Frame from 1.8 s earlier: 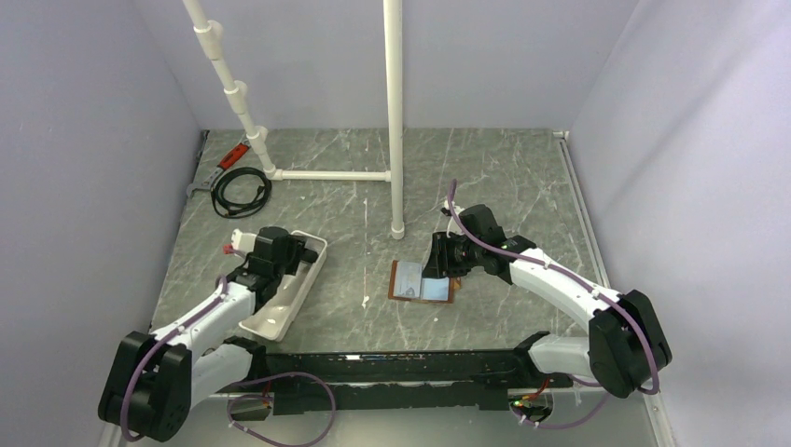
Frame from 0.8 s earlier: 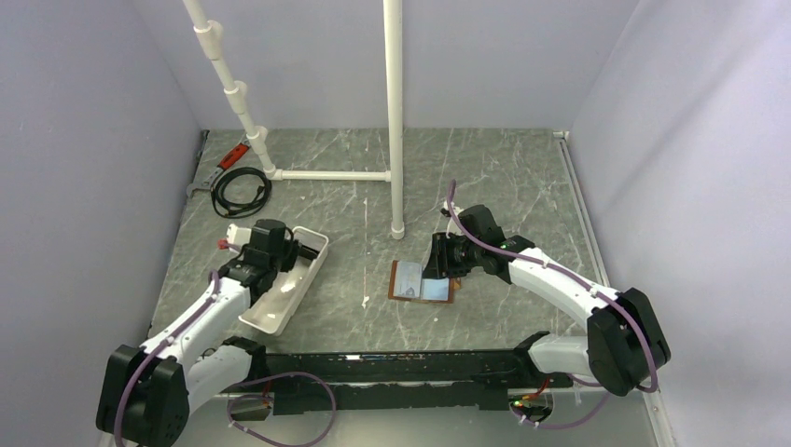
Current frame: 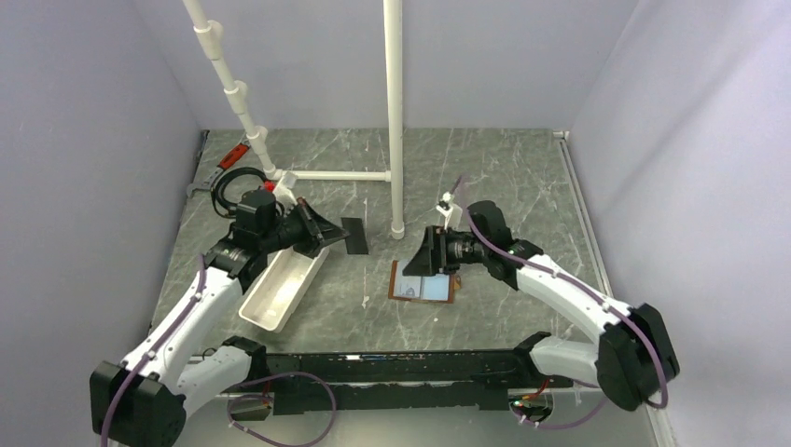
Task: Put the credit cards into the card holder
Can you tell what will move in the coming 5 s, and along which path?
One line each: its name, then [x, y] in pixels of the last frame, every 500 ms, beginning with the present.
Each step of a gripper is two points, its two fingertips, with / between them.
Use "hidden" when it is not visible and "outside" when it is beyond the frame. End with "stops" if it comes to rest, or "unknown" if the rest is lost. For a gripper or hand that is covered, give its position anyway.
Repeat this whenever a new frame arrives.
black credit card: [355, 236] [396, 246] [421, 262] [430, 291] stops
robot's left gripper: [348, 232]/[348, 232] [388, 240]/[388, 240] [377, 254]/[400, 249] [376, 281]/[399, 278] [384, 277]/[406, 274] [385, 277]/[403, 275] stops
robot's right gripper: [404, 271]/[417, 270] [401, 252]/[402, 253] [428, 273]/[428, 273] [437, 297]/[438, 297] stops

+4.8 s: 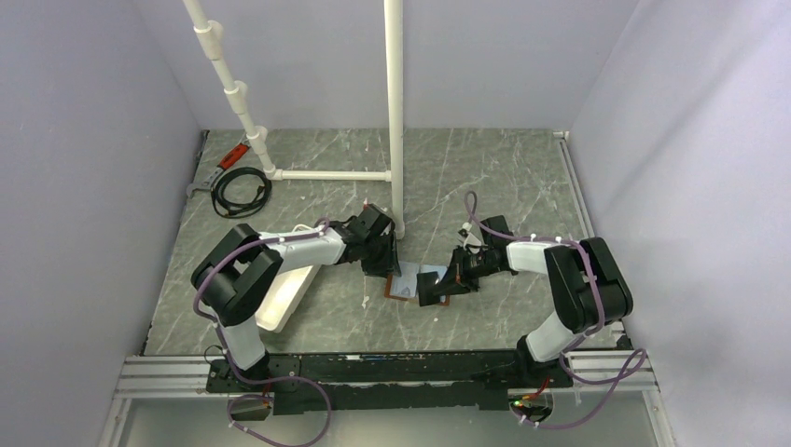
black credit card: [429, 289] [428, 288] [427, 282] [424, 280] [422, 279] [421, 279] [421, 279] [419, 280] [414, 280] stops
robot's right gripper: [435, 293]/[435, 293] [434, 291]/[435, 291] [433, 286]/[433, 287] [429, 284]/[430, 284] [427, 282]/[427, 282] [429, 281]/[435, 284] [433, 284]/[437, 285] [425, 281]/[428, 282] [413, 279]/[416, 279] [417, 275]/[427, 276] [409, 271]/[417, 271]

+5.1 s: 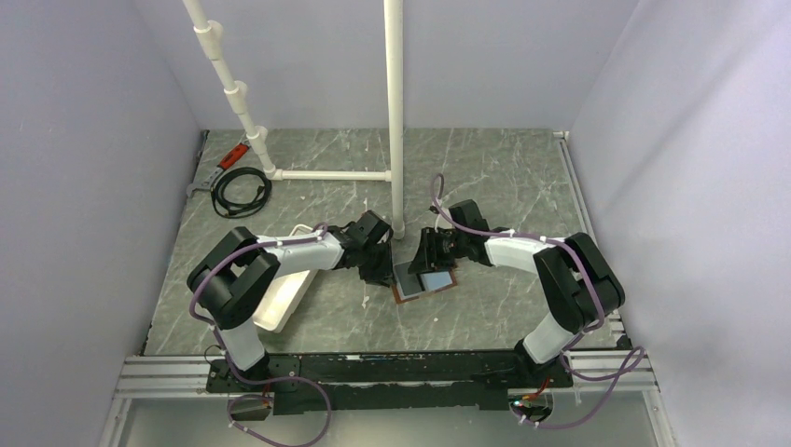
white plastic tray: [285, 279] [285, 279] [285, 279] [283, 279] [285, 272] [285, 272] [285, 272] [287, 269] [287, 264] stops
black credit card: hidden hidden [309, 247] [308, 249] [309, 245] [309, 245] [309, 245] [310, 242] [311, 237] [320, 237] [341, 248]
robot's left gripper: [388, 284]/[394, 283] [338, 276]/[365, 269] [299, 250]/[320, 225] [304, 251]/[316, 229] [307, 245]/[313, 232] [305, 243]/[310, 233] [304, 245]/[312, 229] [306, 237]/[308, 232] [305, 234]/[305, 234] [299, 233]/[299, 233] [329, 237]/[329, 237]
robot's right gripper: [408, 271]/[416, 271] [419, 264]/[435, 263] [423, 270]/[439, 269] [424, 270]/[440, 269] [425, 273]/[440, 273] [425, 274]/[440, 274] [426, 275]/[440, 275] [426, 275]/[440, 275] [426, 276]/[440, 275] [426, 277]/[440, 276] [434, 277]/[452, 277]

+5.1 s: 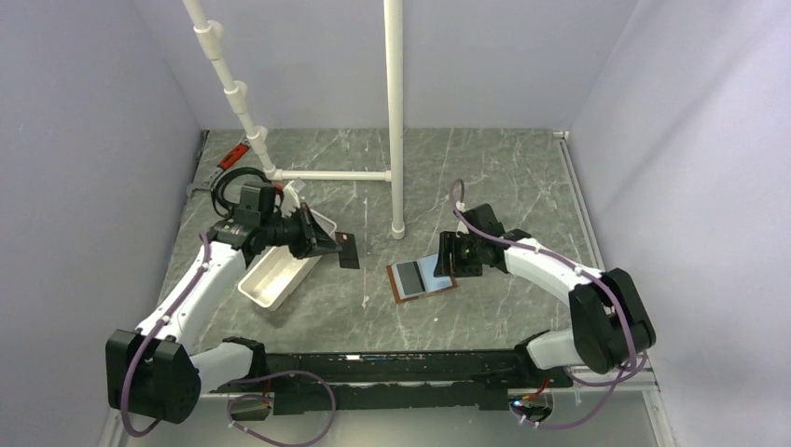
brown card holder with clear sleeves: [421, 279] [418, 279] [410, 279] [409, 279] stops
black credit card: [410, 278] [406, 279] [398, 280] stops
black credit card: [347, 251] [376, 269] [399, 281] [400, 283] [403, 282] [403, 280] [399, 282] [397, 283] [398, 283] [400, 280] [400, 276]
robot's left gripper: [340, 247]/[340, 247] [377, 275]/[377, 275] [394, 279]/[394, 279] [395, 281]/[395, 281] [397, 278]/[397, 278] [398, 277]/[398, 277] [394, 279]/[394, 279] [391, 281]/[391, 281] [392, 282]/[392, 282] [396, 279]/[396, 279] [395, 272]/[395, 272]
robot's right gripper: [435, 274]/[454, 274] [441, 272]/[452, 273] [438, 275]/[443, 276] [437, 276]/[443, 277] [437, 276]/[442, 277] [437, 276]/[442, 277] [436, 278]/[441, 278] stops

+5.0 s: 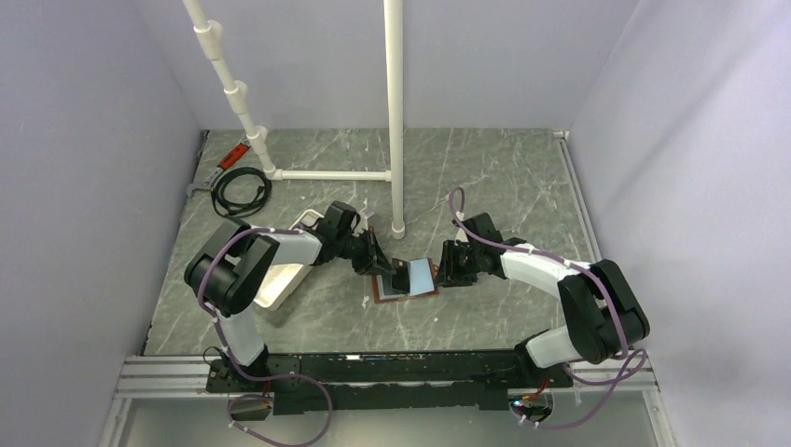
black credit card: [400, 275] [402, 275] [403, 274] [406, 275] [410, 275] [412, 276] stops
robot's left gripper: [395, 272]/[395, 272] [396, 271]/[396, 271] [397, 272]/[397, 272] [403, 273]/[403, 273] [399, 274]/[414, 264] [402, 277]/[417, 270] [405, 276]/[422, 270] [407, 281]/[425, 275] [408, 283]/[426, 276] [403, 285]/[423, 279] [408, 280]/[408, 280]

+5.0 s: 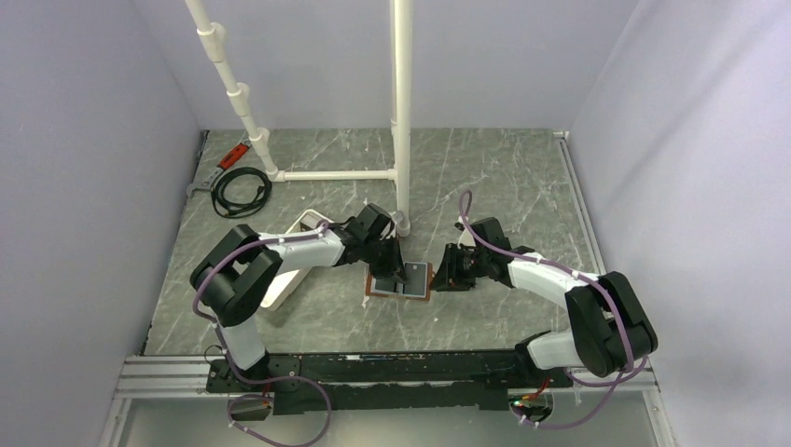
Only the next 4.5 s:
black credit card: [415, 279] [415, 279] [415, 279] [415, 279] [412, 275] [393, 275] stops
robot's left gripper: [408, 281]/[408, 281] [405, 284]/[405, 284] [405, 284]/[405, 284] [405, 284]/[405, 284] [390, 271]/[401, 269] [306, 242]/[334, 227] [301, 242]/[323, 217] [309, 234]/[326, 209] [311, 225]/[319, 213] [311, 226]/[314, 220]
robot's right gripper: [430, 286]/[436, 288] [424, 284]/[430, 285] [423, 285]/[429, 287] [418, 285]/[424, 287] [404, 280]/[411, 282] [394, 256]/[408, 257] [419, 274]/[433, 275] [427, 270]/[442, 272] stops

